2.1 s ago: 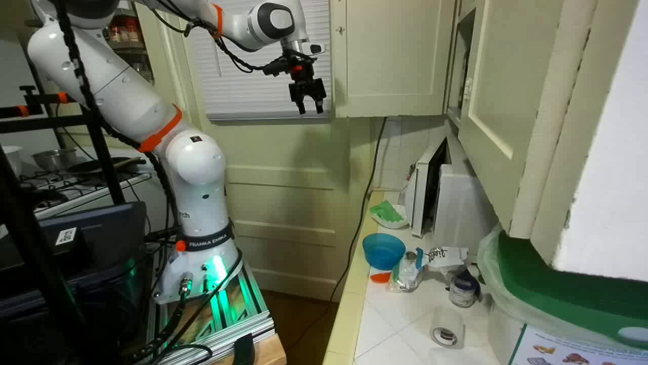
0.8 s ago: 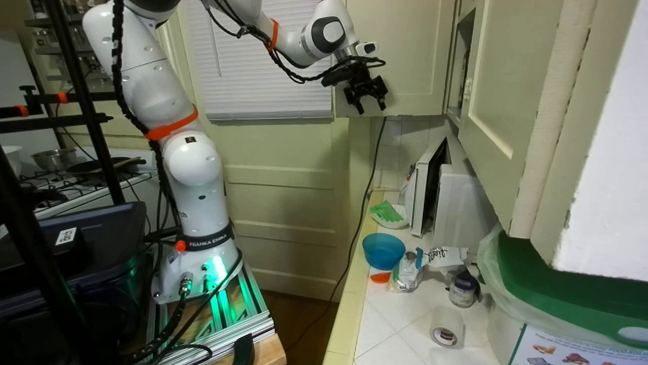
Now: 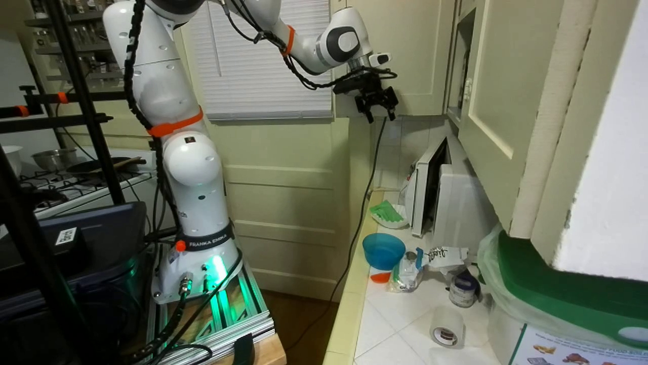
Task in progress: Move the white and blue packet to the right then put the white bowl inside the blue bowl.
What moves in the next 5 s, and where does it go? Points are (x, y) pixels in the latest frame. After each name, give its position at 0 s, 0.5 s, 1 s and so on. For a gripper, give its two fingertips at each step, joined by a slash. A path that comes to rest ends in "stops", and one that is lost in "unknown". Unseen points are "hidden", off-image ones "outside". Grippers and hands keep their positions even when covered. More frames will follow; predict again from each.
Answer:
white and blue coffee packet: (409, 187) (409, 187) (409, 187) (409, 187) (409, 187) (409, 186) (407, 184) (402, 179) (393, 170) (383, 167) (372, 174)
gripper: (394, 121)/(374, 123) (410, 138)/(390, 139) (413, 150)/(394, 149) (414, 159)/(394, 157) (418, 164)/(399, 162) (415, 169)/(407, 168) (412, 167)/(411, 167) (406, 160)/(405, 160) (396, 151)/(395, 151) (384, 149)/(384, 149) (373, 157)/(373, 157)

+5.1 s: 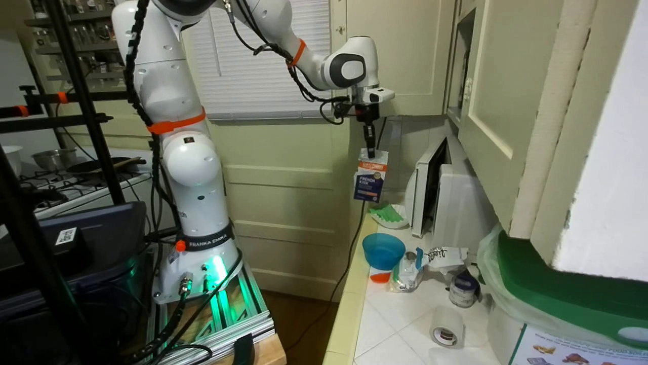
white and blue coffee packet: (371, 175) (370, 183) (371, 194) (372, 206) (374, 217) (378, 236) (382, 256) (389, 273) (403, 288) stops
gripper: (372, 158)/(372, 158) (371, 164)/(371, 164) (367, 170)/(367, 170) (363, 183)/(364, 182) (369, 190)/(370, 189) (369, 194)/(370, 193) (367, 217)/(368, 217) (379, 240)/(380, 239) (396, 251)/(397, 250) (395, 257)/(395, 256) (396, 256)/(396, 256)

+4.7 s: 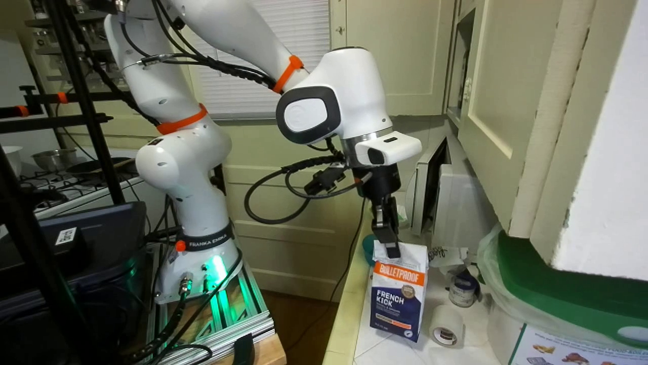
gripper: (395, 257)/(395, 256) (396, 258)/(396, 256) (403, 262)/(403, 246) (403, 248)/(404, 224) (394, 218)/(394, 199) (392, 191)/(387, 179) (383, 184)/(381, 174) (379, 183)/(382, 175) (380, 184)/(383, 175) (387, 183)/(387, 176) (394, 191)/(393, 183)

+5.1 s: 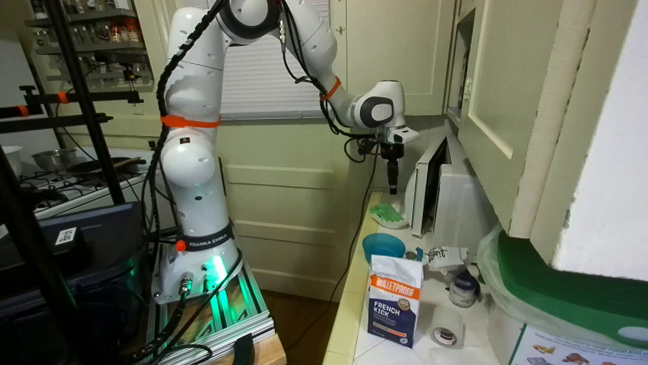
gripper: (394, 194)/(394, 185) (395, 206)/(395, 197) (397, 212)/(398, 202) (397, 215)/(398, 208) (399, 213)/(399, 211) (398, 212)/(398, 212) (398, 206)/(398, 206) (397, 202)/(397, 202) (394, 206)/(394, 202) (391, 207)/(389, 200) (392, 213)/(388, 208)

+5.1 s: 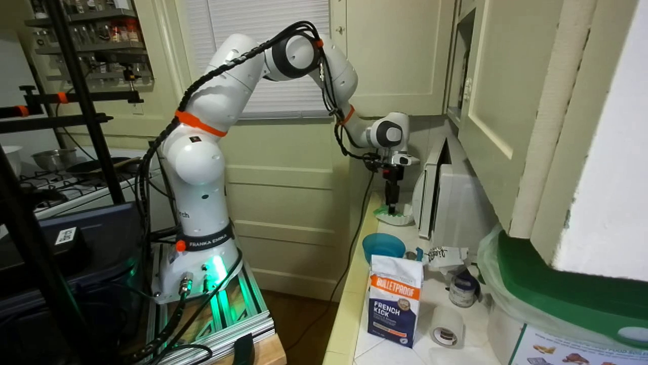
white bowl with green contents: (394, 214) (397, 213) (397, 210) (393, 206) (383, 205) (374, 204) (371, 206) (378, 215) (385, 223) (385, 232) (387, 239)
gripper: (392, 213)/(389, 209) (396, 213)/(394, 211) (398, 210)/(397, 209) (391, 201)/(391, 201) (376, 197)/(376, 196) (364, 199)/(364, 198) (369, 198)/(370, 197) (379, 206)/(379, 205) (381, 218)/(381, 217) (383, 229)/(383, 228) (383, 238)/(383, 237)

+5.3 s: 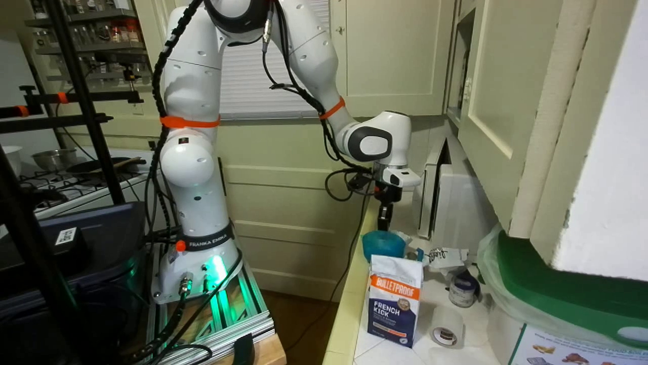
gripper: (383, 241)/(383, 239) (386, 236)/(386, 234) (392, 228)/(393, 226) (390, 226)/(391, 224) (380, 226)/(380, 224) (374, 232)/(375, 231) (376, 236)/(377, 234) (378, 238)/(379, 236) (379, 240)/(380, 231) (382, 231)/(383, 220) (385, 218)/(386, 207)

